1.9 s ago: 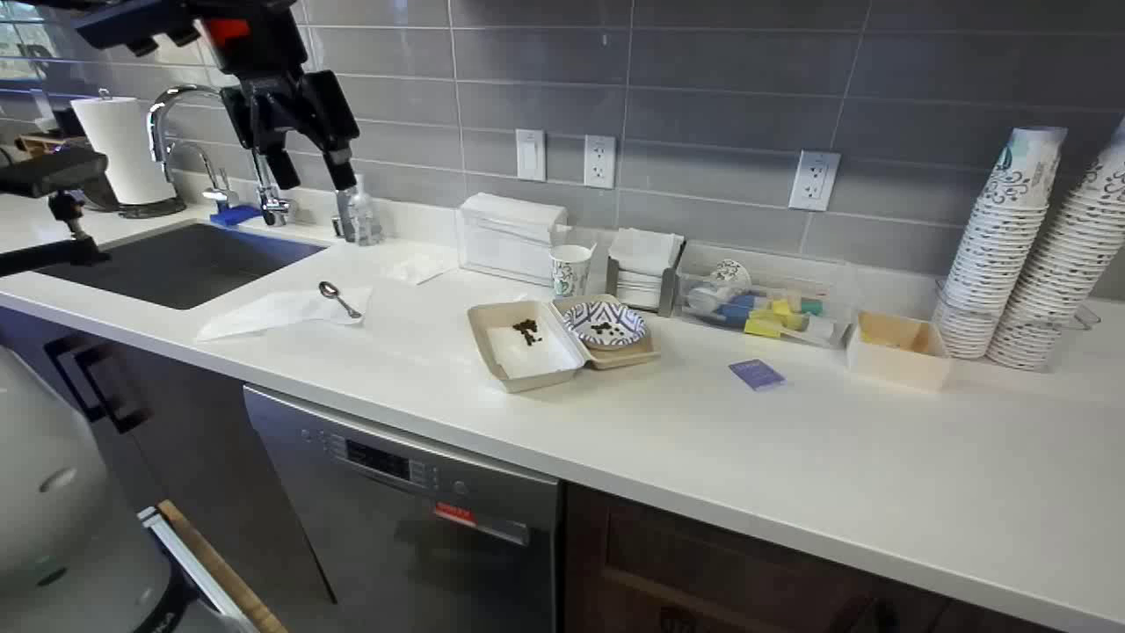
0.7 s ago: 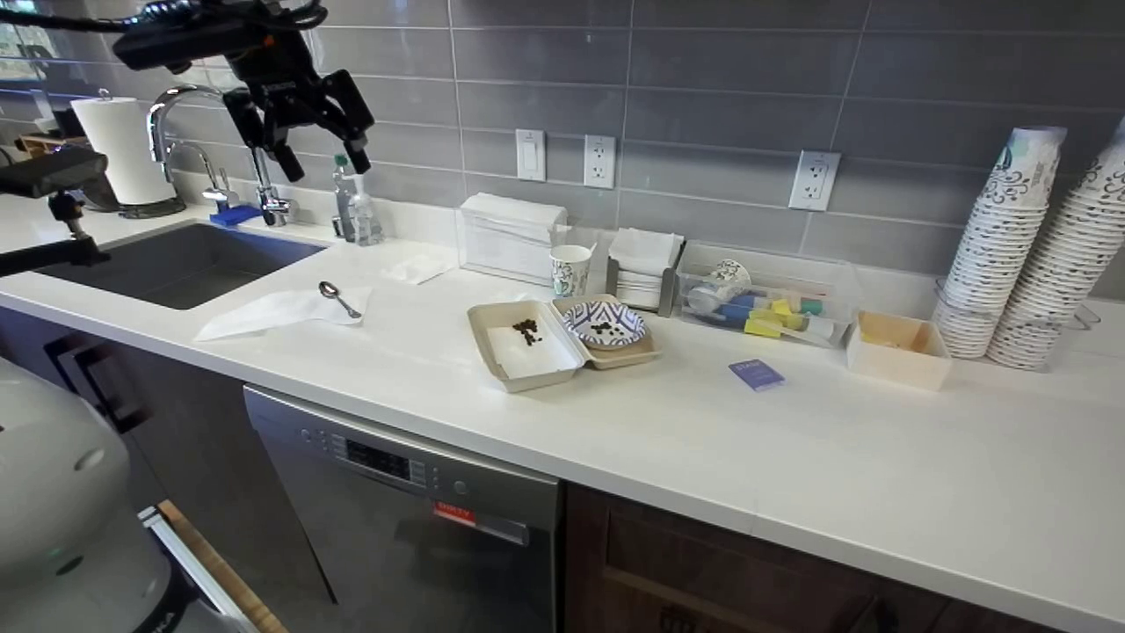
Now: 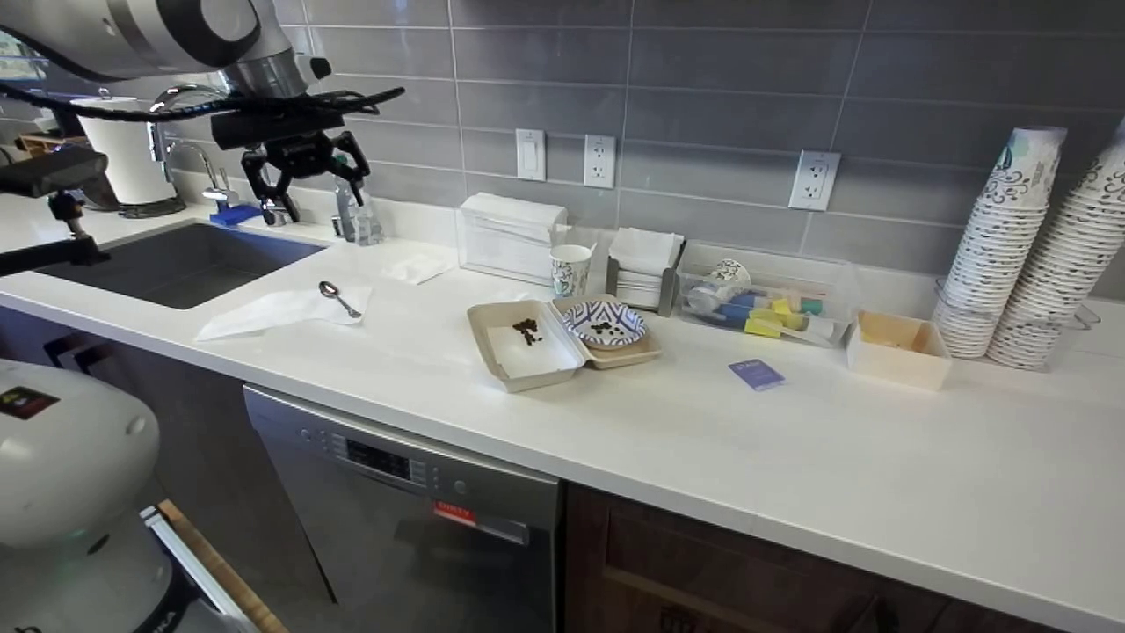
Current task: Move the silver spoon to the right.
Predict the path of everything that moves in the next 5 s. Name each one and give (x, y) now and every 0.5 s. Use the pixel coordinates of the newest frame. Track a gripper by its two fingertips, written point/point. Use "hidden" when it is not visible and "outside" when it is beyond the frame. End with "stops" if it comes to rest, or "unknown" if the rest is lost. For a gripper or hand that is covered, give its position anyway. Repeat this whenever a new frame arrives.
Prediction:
gripper: (362, 203)/(303, 218) (349, 231)/(297, 249) (350, 229)/(298, 247) (356, 225)/(315, 249) (328, 244)/(294, 268) (344, 263)/(310, 286) (343, 275)/(310, 295) (343, 284)/(309, 304) (347, 289)/(314, 308) stops

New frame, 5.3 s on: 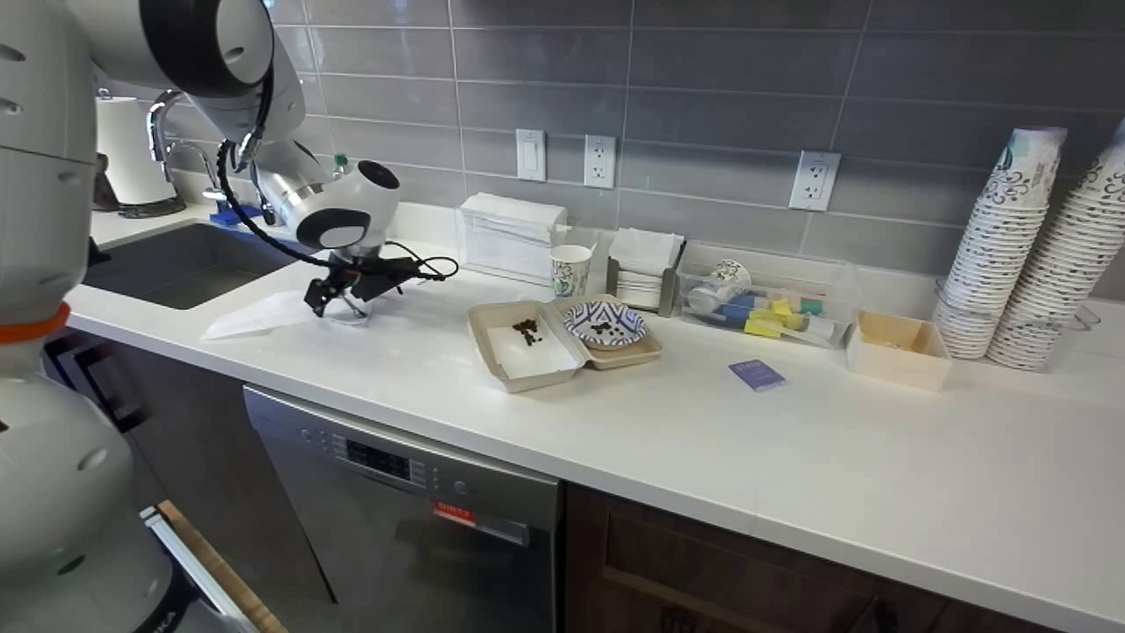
silver spoon: (345, 299) (364, 303) (390, 312) (399, 315) (397, 315) (397, 315) (397, 315) (397, 315) (397, 315) (401, 316) (421, 317)
white paper towel: (294, 311) (311, 312) (337, 316) (346, 316) (346, 316) (346, 316) (346, 316) (346, 316) (346, 316) (350, 316) (371, 316)
gripper: (353, 296)/(320, 313) (371, 299)/(336, 315) (403, 311)/(364, 326) (428, 316)/(388, 332) (422, 302)/(381, 317) (418, 297)/(374, 308) (418, 298)/(374, 308) (416, 305)/(371, 314) (414, 307)/(371, 317) (416, 312)/(372, 321) (440, 315)/(396, 322)

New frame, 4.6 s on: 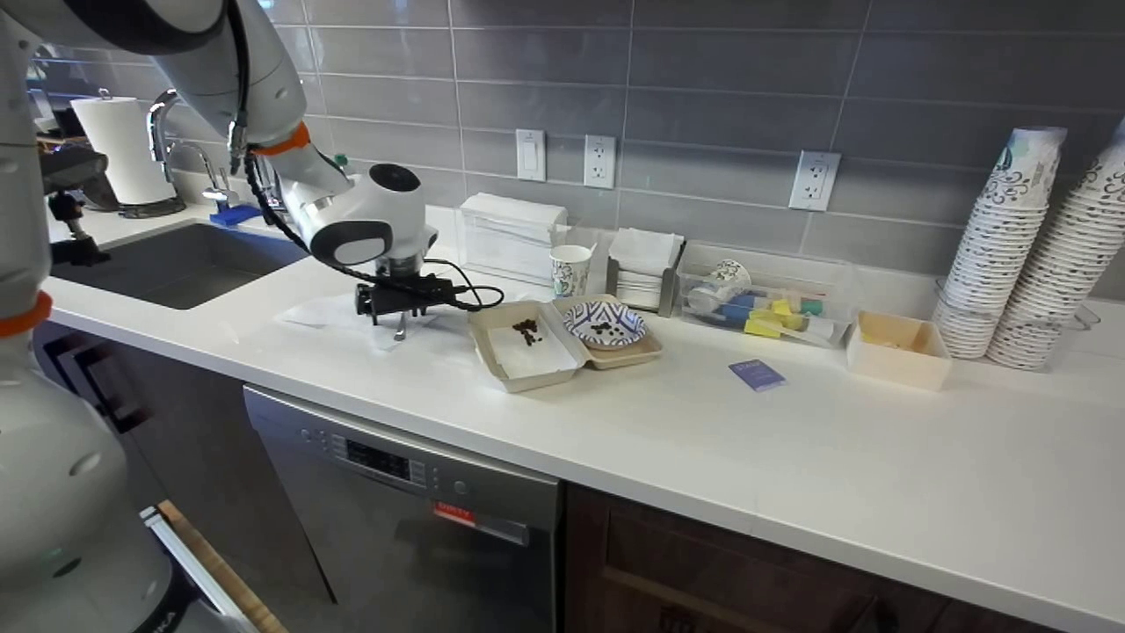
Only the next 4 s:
silver spoon: (404, 316) (425, 318) (439, 315) (446, 308) (453, 304) stops
white paper towel: (353, 316) (375, 315) (392, 313) (402, 306) (409, 302) stops
gripper: (420, 313)/(376, 321) (443, 315)/(399, 322) (456, 313)/(413, 320) (465, 308)/(423, 315) (472, 302)/(431, 309) (468, 299)/(426, 305) (460, 292)/(417, 297) (446, 268)/(400, 272) (405, 256)/(353, 252)

